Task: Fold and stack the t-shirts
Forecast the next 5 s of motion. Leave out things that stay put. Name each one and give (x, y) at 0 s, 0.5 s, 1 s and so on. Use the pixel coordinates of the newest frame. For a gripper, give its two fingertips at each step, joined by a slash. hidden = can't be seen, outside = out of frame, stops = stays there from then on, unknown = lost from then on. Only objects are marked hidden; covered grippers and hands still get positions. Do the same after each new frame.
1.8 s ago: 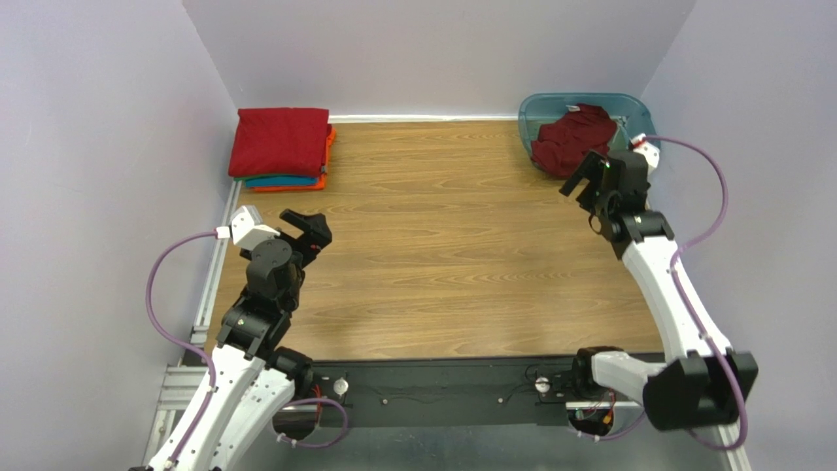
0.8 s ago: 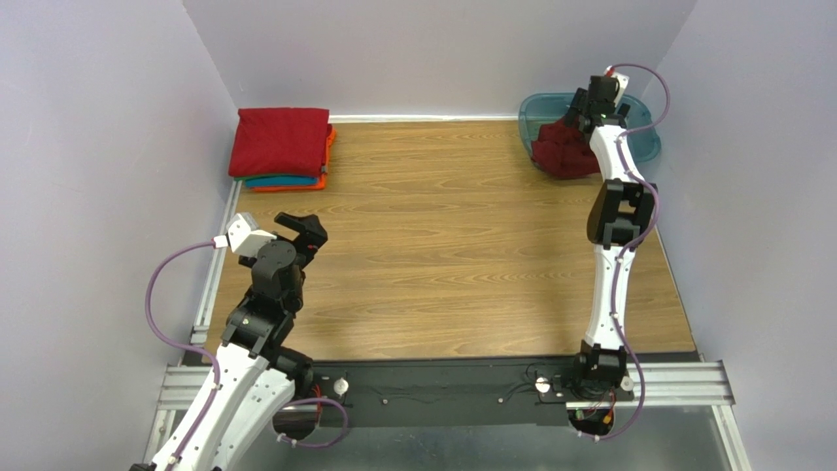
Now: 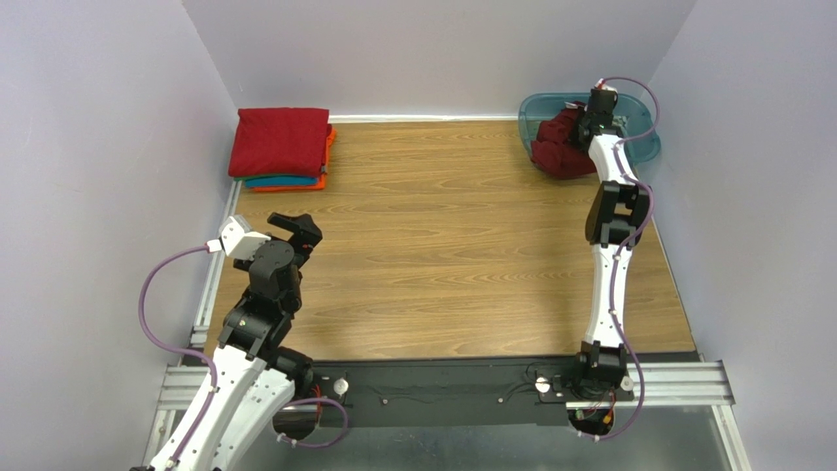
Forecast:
maroon t-shirt: (570, 143) (569, 132) (540, 118) (461, 157) (413, 231) (418, 255) (418, 255) (418, 255) (416, 249) (406, 203) (398, 232)
left gripper: (269, 218)/(296, 267) (263, 223)/(291, 270) (254, 233)/(286, 277) (257, 239)/(288, 282) (289, 238)/(310, 285) (347, 240)/(348, 291) (368, 250)/(366, 293) (370, 263)/(369, 282) (356, 217)/(357, 227) (275, 158)/(278, 168) (218, 173)/(224, 181)
right gripper: (578, 135)/(585, 141) (576, 93)/(582, 102) (548, 42)/(555, 52) (495, 56)/(503, 67) (488, 148)/(495, 161) (506, 220)/(511, 233) (506, 224)/(511, 237) (505, 226)/(510, 238) (517, 193)/(520, 205) (544, 145)/(548, 155) (582, 152)/(586, 161)

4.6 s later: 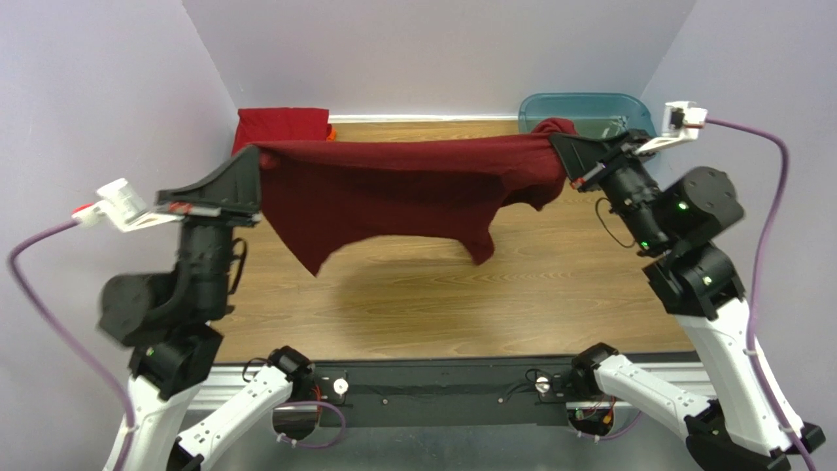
maroon t-shirt: (403, 191) (397, 243) (403, 268) (423, 258) (433, 254) (433, 254) (433, 254) (433, 253) stops
left gripper: (255, 147)/(259, 156) (208, 179)/(215, 187) (209, 175)/(217, 182) (289, 139)/(293, 175) (340, 157)/(341, 205) (353, 215)/(352, 262) (359, 235)/(356, 282) (366, 227)/(362, 274) (361, 215)/(357, 262) (355, 209)/(349, 256) (352, 208)/(347, 256)
right gripper: (551, 135)/(555, 144) (590, 157)/(594, 166) (604, 158)/(608, 167) (522, 167)/(543, 179) (496, 198)/(523, 212) (514, 241)/(538, 253) (528, 260)/(548, 270) (536, 257)/(551, 266) (538, 254)/(551, 263) (538, 253)/(548, 261) (549, 238)/(555, 245)

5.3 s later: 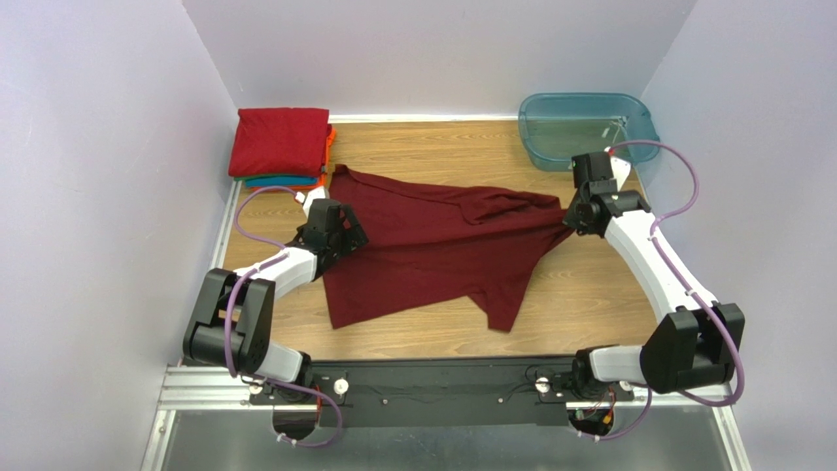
left gripper: (349, 208)/(345, 256) (352, 195)/(349, 242) (339, 196)/(339, 245) (348, 220)/(348, 270) stops
right gripper: (566, 220)/(573, 228) (558, 211)/(570, 219) (546, 242)/(571, 250) (525, 288)/(547, 296) (523, 283)/(534, 289) (493, 260)/(505, 264) (453, 229)/(477, 227) (462, 252)/(488, 253) (444, 270)/(468, 267) (442, 266)/(461, 267) (452, 266)/(463, 267)

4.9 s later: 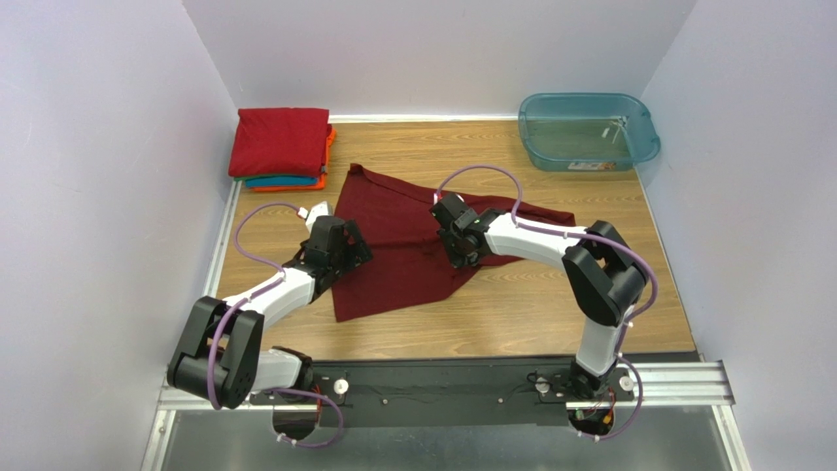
maroon t-shirt: (418, 239) (418, 239) (418, 239) (418, 238) (423, 241) (427, 245) (432, 249) (439, 253) stops
left gripper: (353, 221)/(351, 270) (352, 221)/(350, 270) (352, 221)/(349, 270) (351, 221)/(348, 268) (349, 221)/(347, 268) (348, 221)/(346, 268) (346, 221)/(344, 268) (342, 219)/(340, 267) (334, 209)/(330, 255) (333, 191)/(333, 240) (351, 203)/(349, 251)
right gripper: (452, 264)/(463, 266) (451, 272)/(461, 272) (452, 271)/(461, 271) (456, 263)/(465, 264) (470, 284)/(479, 284) (487, 302)/(496, 302) (505, 318)/(514, 318) (530, 324)/(542, 326) (526, 320)/(570, 329) (510, 281)/(552, 295) (509, 251)/(541, 267)

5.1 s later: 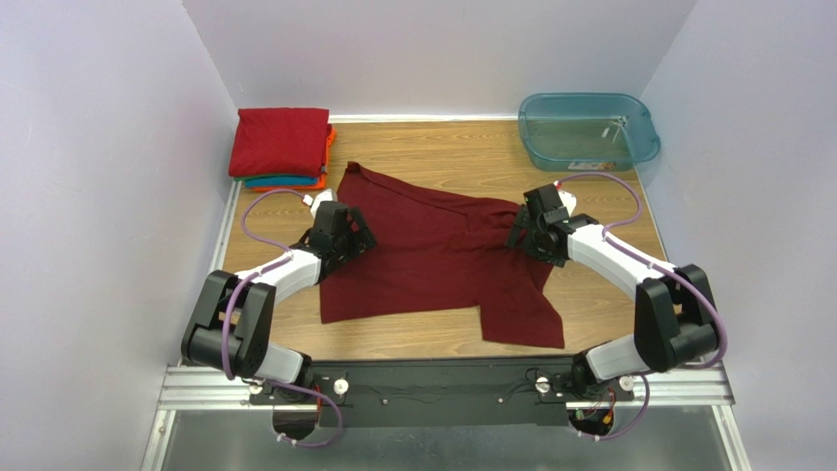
left gripper: (357, 208)/(354, 256) (354, 211)/(352, 259) (346, 221)/(344, 270) (342, 200)/(340, 250) (345, 151)/(344, 200) (354, 143)/(350, 181) (356, 164)/(351, 181) (356, 170)/(351, 181) (355, 169)/(350, 180) (352, 165)/(346, 176) (345, 162)/(339, 172)
right gripper: (510, 245)/(539, 260) (519, 245)/(549, 266) (540, 243)/(569, 266) (540, 229)/(568, 247) (529, 210)/(557, 220) (521, 216)/(549, 220) (520, 217)/(544, 220) (521, 220)/(537, 221) (527, 218)/(537, 220) (533, 208)/(540, 212) (537, 190)/(544, 194)

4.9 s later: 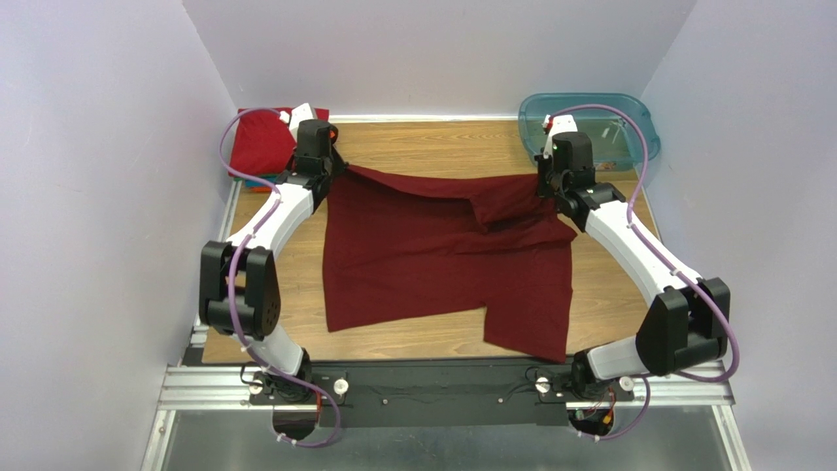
left gripper: (344, 162)/(339, 173) (347, 160)/(341, 170) (352, 157)/(347, 167) (352, 162)/(347, 173) (352, 162)/(347, 173) (355, 138)/(348, 148) (349, 107)/(346, 144) (354, 126)/(350, 175) (354, 179)/(352, 227) (354, 209)/(352, 257) (354, 213)/(352, 263)
right gripper: (540, 191)/(547, 195) (530, 186)/(538, 191) (510, 184)/(531, 191) (506, 218)/(527, 222) (510, 215)/(521, 217) (496, 152)/(509, 159) (482, 136)/(505, 143) (490, 169)/(517, 176) (506, 219)/(532, 229) (511, 250)/(538, 263) (507, 271)/(536, 283)

